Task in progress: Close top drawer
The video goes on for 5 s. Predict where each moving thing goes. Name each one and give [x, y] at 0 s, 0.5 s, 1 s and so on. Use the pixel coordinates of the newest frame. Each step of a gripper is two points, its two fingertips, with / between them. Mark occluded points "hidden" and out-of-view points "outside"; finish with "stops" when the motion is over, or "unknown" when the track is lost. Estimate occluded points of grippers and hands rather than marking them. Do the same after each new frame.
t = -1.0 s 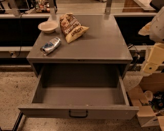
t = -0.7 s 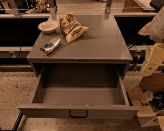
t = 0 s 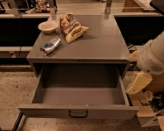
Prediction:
gray drawer with black handle: [79, 92] [79, 92] [79, 92] [79, 92] [79, 92] [79, 92] [80, 89] [80, 86] [80, 82] stops
white gripper with tan fingers: [127, 60]/[127, 92] [116, 86]/[115, 102] [112, 99]/[112, 112] [111, 111]/[110, 116] [110, 119]/[110, 121] [105, 122]/[105, 123] [101, 115]/[101, 117] [98, 106]/[98, 108] [96, 98]/[97, 100] [95, 97]/[95, 99] [94, 94]/[94, 96]

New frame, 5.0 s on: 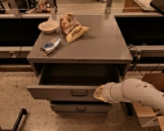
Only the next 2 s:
gray drawer with black handle: [80, 80] [80, 78] [80, 76] [80, 75] [80, 73]
white gripper with tan fingers: [94, 94]/[94, 96] [96, 90]/[96, 91] [97, 86]/[98, 88] [99, 83]/[99, 85] [100, 80]/[100, 82]

